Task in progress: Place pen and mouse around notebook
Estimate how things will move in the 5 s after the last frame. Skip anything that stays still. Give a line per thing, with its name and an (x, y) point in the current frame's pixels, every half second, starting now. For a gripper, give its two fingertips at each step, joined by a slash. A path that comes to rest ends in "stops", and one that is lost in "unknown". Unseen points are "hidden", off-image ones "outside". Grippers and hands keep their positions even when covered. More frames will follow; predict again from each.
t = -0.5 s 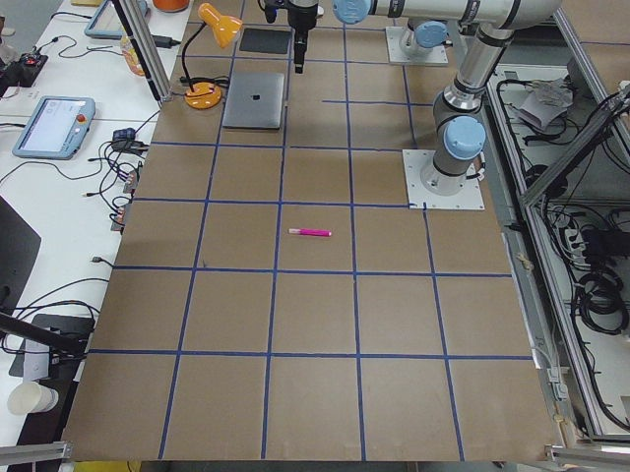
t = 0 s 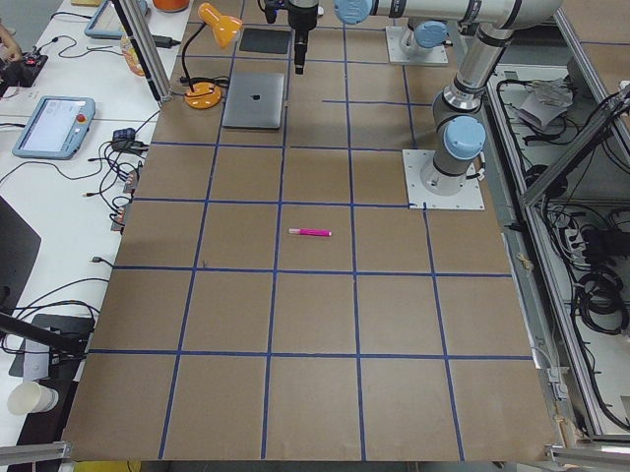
pink pen: (310, 232) (310, 232) (310, 232) (310, 232) (310, 232) (310, 231) (311, 229) (301, 189) (301, 153) (306, 122) (311, 96)
right gripper: (299, 75)/(299, 69) (298, 129)/(298, 122) (296, 182)/(297, 175) (298, 217)/(299, 209) (303, 236)/(304, 226) (306, 240)/(307, 231) (308, 234)/(308, 229) (303, 192)/(301, 187) (304, 156)/(301, 152) (310, 124)/(305, 122) (315, 96)/(310, 96)

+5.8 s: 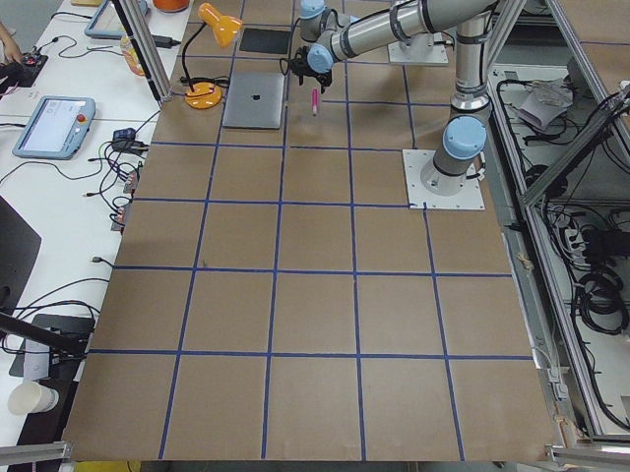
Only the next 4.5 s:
right gripper: (324, 91)/(317, 90) (318, 83)/(320, 78) (311, 78)/(315, 72) (303, 76)/(305, 70) (295, 74)/(296, 68) stops

